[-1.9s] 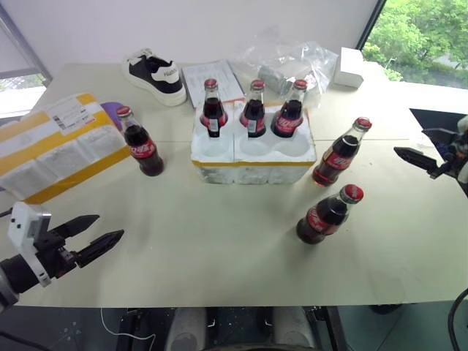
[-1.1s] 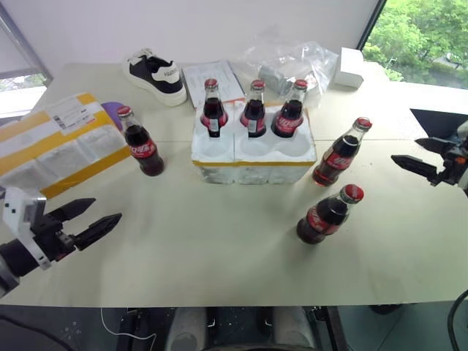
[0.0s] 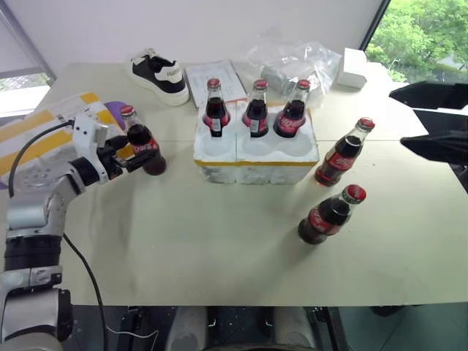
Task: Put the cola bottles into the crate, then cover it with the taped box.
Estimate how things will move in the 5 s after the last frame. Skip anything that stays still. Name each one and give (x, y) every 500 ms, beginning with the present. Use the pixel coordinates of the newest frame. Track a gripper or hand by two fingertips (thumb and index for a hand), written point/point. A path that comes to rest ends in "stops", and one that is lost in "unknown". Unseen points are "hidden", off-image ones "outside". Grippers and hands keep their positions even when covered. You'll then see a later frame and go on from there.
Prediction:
glass cola bottle: (145, 144) (144, 134) (141, 86) (193, 93) (219, 119) (221, 138) (222, 139) (218, 139) stops
glass cola bottle: (328, 216) (329, 217) (333, 219) (333, 219) (333, 219) (333, 219) (333, 219) (330, 217) (331, 217) (336, 208) (342, 158)
left gripper: (132, 137)/(157, 151) (142, 127)/(169, 141) (149, 86)/(175, 101) (202, 97)/(220, 111) (225, 119)/(238, 138) (218, 133)/(226, 163) (198, 153)/(196, 187) (198, 161)/(193, 196) (208, 161)/(205, 197) (215, 161)/(213, 198) (216, 160)/(214, 197)
right gripper: (388, 94)/(399, 140) (383, 95)/(390, 138) (375, 113)/(378, 153) (379, 124)/(376, 163) (385, 130)/(377, 167) (392, 148)/(380, 181) (409, 188)/(390, 214) (391, 208)/(368, 232) (358, 209)/(333, 230) (335, 198)/(309, 214) (329, 152)/(308, 168)

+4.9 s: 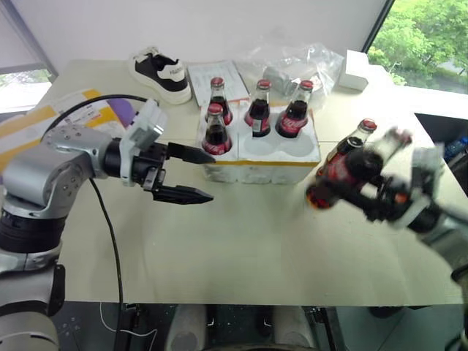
glass cola bottle: (354, 170) (294, 107) (276, 118) (260, 129) (260, 138) (261, 140) (262, 140) (262, 140) (262, 140) (259, 139) (257, 139)
glass cola bottle: (344, 156) (347, 157) (344, 156) (341, 155) (341, 155) (344, 155) (346, 156) (348, 156) (350, 155) (335, 129) (310, 119)
left gripper: (216, 161)/(214, 198) (212, 158)/(213, 194) (211, 154)/(213, 191) (211, 151)/(214, 189) (210, 147)/(214, 183) (211, 141)/(216, 176) (213, 136)/(219, 172) (212, 134)/(219, 170) (211, 133)/(218, 169) (208, 132)/(215, 168) (204, 132)/(214, 168)
right gripper: (340, 164)/(319, 180) (287, 105)/(265, 118) (270, 117)/(252, 131) (255, 126)/(238, 143) (289, 126)/(269, 147) (340, 154)/(312, 170) (368, 164)/(338, 172) (362, 153)/(335, 160) (348, 146)/(325, 154) (329, 123)/(308, 134) (302, 116)/(283, 128)

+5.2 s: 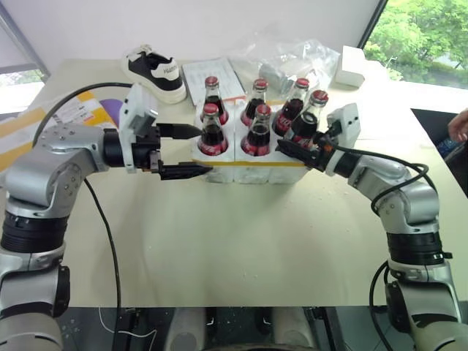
glass cola bottle: (302, 131) (298, 138) stops
white foam box with yellow tape: (55, 145) (55, 145) (54, 146) (56, 145) (53, 147) (54, 146) (67, 142) (83, 141) (78, 145) (80, 143) (94, 105)
left gripper: (204, 132)/(214, 168) (180, 127)/(196, 160) (70, 165)/(94, 182) outside (9, 183)/(18, 200) (19, 173)/(28, 191) (36, 169)/(45, 186) (53, 172)/(62, 188) (41, 168)/(49, 184) (48, 158)/(55, 172) (53, 117)/(60, 129)
right gripper: (295, 127)/(276, 141) (298, 127)/(276, 146) (338, 111)/(323, 137) (344, 99)/(335, 129) (353, 89)/(342, 122) (359, 91)/(346, 122) (362, 96)/(347, 125) (364, 99)/(348, 127) (367, 101)/(350, 128) (371, 106)/(354, 132) (371, 109)/(355, 138)
human hand: (462, 139)/(451, 137) (456, 122)/(445, 121) (445, 113)/(434, 113) outside outside outside outside outside outside outside outside

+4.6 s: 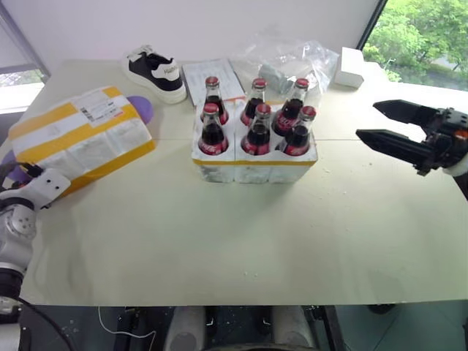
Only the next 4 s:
white foam box with yellow tape: (80, 142) (99, 91) (117, 41) (151, 9) (249, 55) (272, 72) (287, 75) (271, 78) (272, 99)
left gripper: (50, 156)/(56, 168) (54, 103)/(61, 115) (59, 49)/(65, 62) (82, 13)/(87, 27) (181, 51)/(180, 64) (211, 70)/(208, 83) (219, 64)/(216, 78) (214, 64)/(211, 77) (212, 84)/(209, 102)
right gripper: (372, 105)/(355, 132) (371, 110)/(355, 140) (369, 116)/(354, 147) (368, 121)/(353, 154) (367, 126)/(351, 157) (364, 129)/(347, 158) (361, 127)/(344, 157) stops

